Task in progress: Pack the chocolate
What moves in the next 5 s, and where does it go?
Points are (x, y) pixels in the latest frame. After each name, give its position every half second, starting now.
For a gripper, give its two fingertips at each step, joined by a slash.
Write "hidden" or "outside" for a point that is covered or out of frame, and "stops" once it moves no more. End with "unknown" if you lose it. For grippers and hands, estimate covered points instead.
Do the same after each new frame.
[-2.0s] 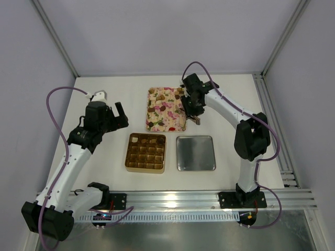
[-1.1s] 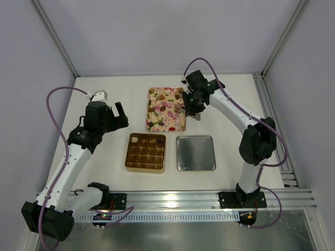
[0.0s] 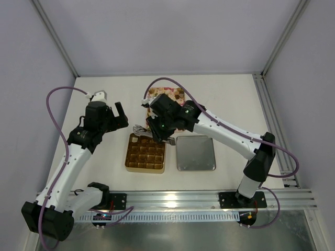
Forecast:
metal tongs: (153, 136) (148, 148) (147, 148) (147, 147) (159, 130) (173, 110) (168, 111) stops
dark brown chocolate: (138, 130) (133, 144) (133, 146) stops
robot's right gripper: (155, 140)/(159, 137) (148, 152)/(152, 149) (148, 152)/(152, 149) (147, 152)/(153, 148) (159, 131)/(166, 128) (172, 113)/(179, 111) (168, 113)/(175, 110) (166, 116)/(173, 112) (165, 117)/(171, 113) stops

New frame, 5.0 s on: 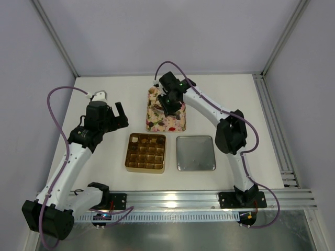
metal tongs: (166, 111) (168, 116) (165, 136) (161, 147) (160, 149) (160, 147) (160, 150) (161, 148) (163, 142) (176, 118) (172, 122)
brown rectangular chocolate: (155, 107) (155, 111) (148, 130) (146, 143) (145, 146) (144, 144) (143, 148) stops
robot's right gripper: (166, 116)/(170, 114) (170, 113)/(174, 112) (168, 137)/(172, 135) (160, 151)/(163, 148) (158, 154)/(164, 149) (159, 151)/(164, 146) (159, 154)/(164, 149) (162, 153)/(167, 148) (162, 145)/(167, 140) (176, 122)/(183, 118) (171, 126)/(178, 123)

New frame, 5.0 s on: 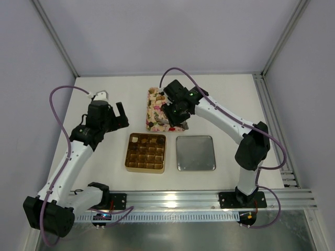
metal tongs: (172, 122) (172, 123) (172, 124) (172, 124) (173, 124) (174, 122) (176, 119) (176, 117) (172, 127) (171, 139) (169, 146)
small dark chocolate: (161, 124) (161, 124) (161, 124) (161, 124) (163, 120) (165, 118) (167, 114) (164, 112) (156, 122) (154, 134) (153, 141)
robot's right gripper: (172, 126)/(178, 122) (170, 127)/(176, 123) (170, 128)/(176, 125) (171, 128)/(177, 125) (172, 129)/(176, 126) (173, 127)/(178, 124) (175, 123)/(179, 120) (175, 121)/(179, 118) (174, 128)/(178, 125) (170, 148)/(174, 145) (168, 149)/(172, 146)

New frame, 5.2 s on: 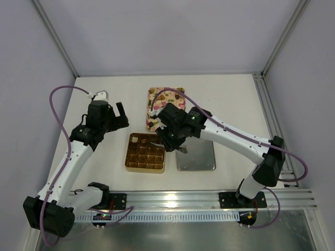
metal tongs: (169, 146) (169, 145) (170, 116) (173, 109) (180, 99) (181, 97) (182, 97) (184, 100) (184, 102) (184, 104) (184, 106)
small dark chocolate: (153, 142) (151, 148) stops
robot's right gripper: (167, 150)/(171, 146) (167, 149)/(172, 145) (169, 119)/(176, 116) (171, 115)/(177, 112) (179, 103)/(186, 101) (175, 100)/(182, 98) (179, 100)/(186, 98) (182, 104)/(187, 103) (182, 106)/(186, 105) (182, 107)/(186, 106) (182, 110)/(186, 109)

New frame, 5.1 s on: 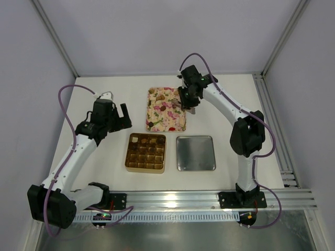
metal tongs: (184, 106) (182, 108) (182, 110) (182, 112) (183, 110) (183, 108) (183, 110) (183, 111) stops
brown square chocolate: (175, 101) (173, 104) (173, 106) (174, 107) (174, 106) (174, 104) (174, 105) (173, 107) (173, 108) stops
robot's right gripper: (182, 110)/(186, 109) (181, 113)/(186, 112) (180, 115)/(186, 114) (182, 116)/(186, 115) (182, 114)/(186, 113) (182, 113)/(186, 112) (182, 114)/(186, 113) (181, 115)/(185, 114) stops

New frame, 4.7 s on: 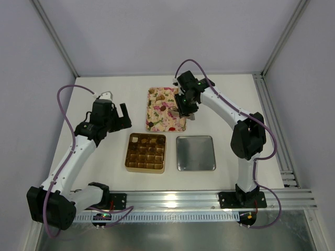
metal tongs: (183, 113) (183, 113) (183, 114) (181, 116) (179, 128) (178, 144) (177, 151) (179, 146) (201, 121) (224, 107) (230, 111)
brown square chocolate: (174, 109) (174, 109) (173, 110) (169, 111) (165, 124) (162, 141) (161, 148) stops
robot's right gripper: (181, 118)/(186, 116) (181, 118)/(185, 117) (181, 117)/(185, 116) (182, 116)/(186, 114) (178, 135)/(182, 133) (177, 150)/(181, 147) (176, 155)/(181, 152) (177, 153)/(182, 149) (203, 119)/(209, 118) (223, 109)/(229, 110) (226, 117)/(236, 120)

